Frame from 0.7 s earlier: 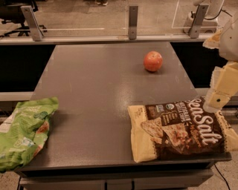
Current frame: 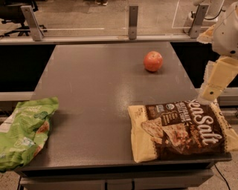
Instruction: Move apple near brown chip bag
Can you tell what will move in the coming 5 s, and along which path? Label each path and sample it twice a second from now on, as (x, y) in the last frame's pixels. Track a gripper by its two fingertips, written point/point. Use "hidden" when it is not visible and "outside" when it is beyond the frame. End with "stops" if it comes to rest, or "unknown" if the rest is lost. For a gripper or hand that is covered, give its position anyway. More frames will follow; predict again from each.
red apple: (153, 61) (153, 61) (153, 61) (153, 61) (153, 61) (153, 61) (152, 65) (153, 60) (160, 56) (168, 55) (164, 60)
robot gripper: (203, 101)/(200, 39) (185, 79)/(185, 26) (170, 66)/(174, 20) (163, 69)/(169, 29) (157, 72)/(164, 36) (152, 75)/(158, 44) (149, 73)/(155, 55) (150, 69)/(156, 52) (156, 65)/(164, 49) (161, 64)/(173, 48) (156, 68)/(170, 53)

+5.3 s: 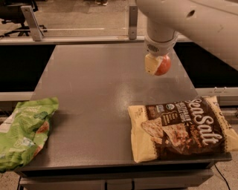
red apple: (160, 65) (166, 70) (172, 75) (167, 74) (163, 73) (160, 73) (161, 76) (164, 85) (164, 89) (162, 89) (157, 92)
robot gripper: (151, 73)/(167, 57) (156, 77)/(174, 62) (161, 81)/(180, 66) (157, 79)/(177, 67) (152, 76)/(174, 67) (149, 75)/(172, 68) (149, 77)/(173, 70) (153, 86)/(176, 80) (152, 90)/(175, 84) (150, 90)/(174, 84) (140, 86)/(184, 79)

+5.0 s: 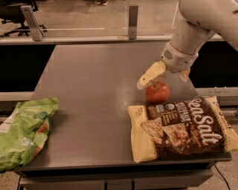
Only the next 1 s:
robot gripper: (140, 86)/(184, 79) (141, 78)/(186, 73) (144, 57)/(192, 57)

